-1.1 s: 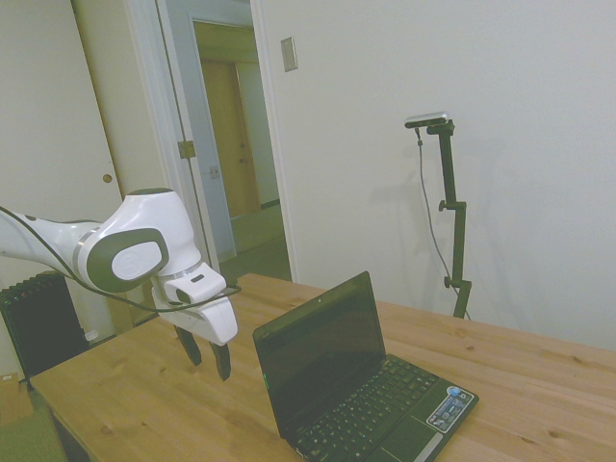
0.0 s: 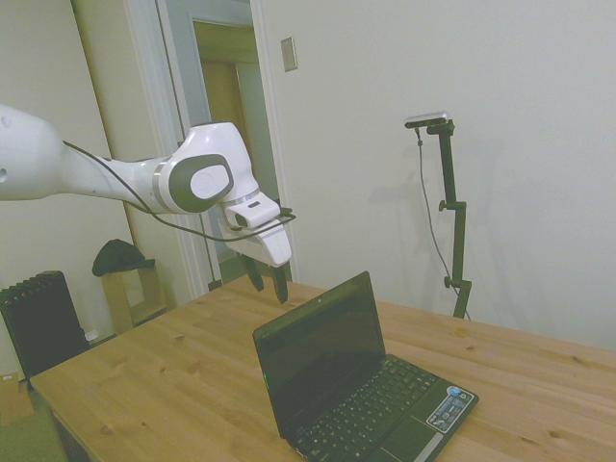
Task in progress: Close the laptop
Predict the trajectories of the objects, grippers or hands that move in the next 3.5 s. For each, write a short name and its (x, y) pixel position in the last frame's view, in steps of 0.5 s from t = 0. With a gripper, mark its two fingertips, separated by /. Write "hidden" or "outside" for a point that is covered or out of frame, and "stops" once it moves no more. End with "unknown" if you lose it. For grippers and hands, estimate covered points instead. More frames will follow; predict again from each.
black laptop: (356, 381) (356, 381) (356, 381) (359, 383) (366, 386) (373, 398) (379, 413) (383, 422)
gripper: (282, 300)/(262, 289) (292, 309)/(273, 297) (293, 309)/(282, 301) (290, 313)/(287, 310) (303, 335)/(303, 335) (359, 420)/(359, 420) (378, 434)/(378, 434) (383, 421)/(383, 421)

